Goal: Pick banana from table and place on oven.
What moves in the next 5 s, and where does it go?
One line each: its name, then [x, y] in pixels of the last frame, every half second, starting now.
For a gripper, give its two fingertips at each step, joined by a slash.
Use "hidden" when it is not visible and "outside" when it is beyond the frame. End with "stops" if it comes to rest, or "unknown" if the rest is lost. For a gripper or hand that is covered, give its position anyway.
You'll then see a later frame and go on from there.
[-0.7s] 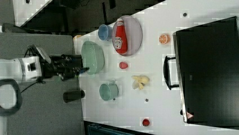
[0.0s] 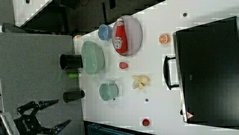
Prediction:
peeled plush banana: [140, 82] [140, 82] [140, 82] [140, 82] [139, 82] [136, 79] [132, 73] [126, 75] [133, 77] [141, 79] [187, 75]
black robot gripper: [59, 101]/[71, 120] [90, 87]/[100, 103] [113, 77]/[122, 90] [123, 76]/[132, 87] [133, 80]/[141, 89] [133, 79]/[139, 85] [129, 74]/[133, 78] [123, 76]/[126, 80] [129, 78]/[133, 83] [136, 81]/[140, 87] [183, 78]/[188, 84]

